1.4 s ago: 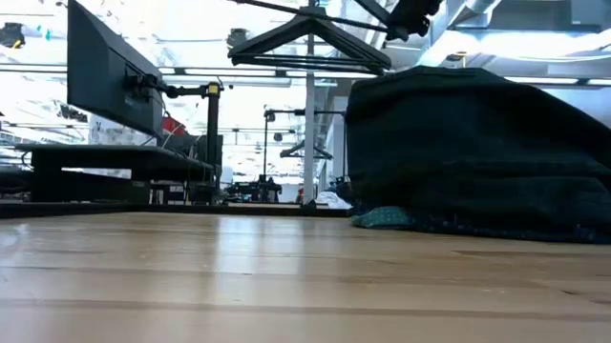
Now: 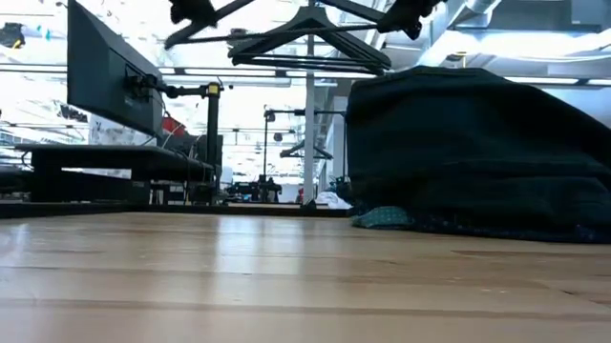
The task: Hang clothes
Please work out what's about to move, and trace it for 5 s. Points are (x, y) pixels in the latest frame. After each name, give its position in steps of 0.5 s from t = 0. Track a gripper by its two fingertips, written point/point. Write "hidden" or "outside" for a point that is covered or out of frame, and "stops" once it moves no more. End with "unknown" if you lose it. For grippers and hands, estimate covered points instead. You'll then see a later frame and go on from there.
black clothes hanger: (284, 13) (284, 6) (286, 5) (290, 7) (301, 16) (308, 32) (312, 38) stops
left gripper: (215, 27)/(217, 19) outside outside outside outside outside outside (238, 8)/(244, 3) (245, 22)/(252, 9) stops
right gripper: (377, 30)/(379, 22) (382, 26)/(383, 16) (377, 24)/(377, 15) (365, 25)/(365, 17) (353, 38)/(353, 31) (359, 50)/(360, 43) (390, 46)/(388, 32) (442, 36)/(436, 22) (483, 61)/(479, 51) (495, 83)/(496, 74) (498, 85)/(499, 76)

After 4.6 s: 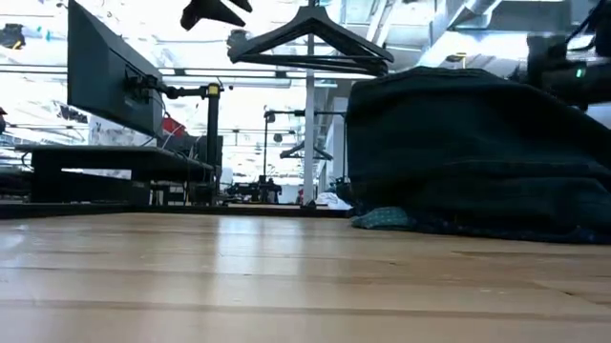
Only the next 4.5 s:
left gripper: (245, 25)/(252, 11) (243, 27)/(249, 12) (244, 21)/(247, 8) (221, 39)/(216, 23) (171, 84)/(163, 66) (150, 101)/(156, 84) (150, 100)/(156, 84) (150, 100)/(157, 84) (150, 99)/(157, 84) (152, 92)/(157, 82)

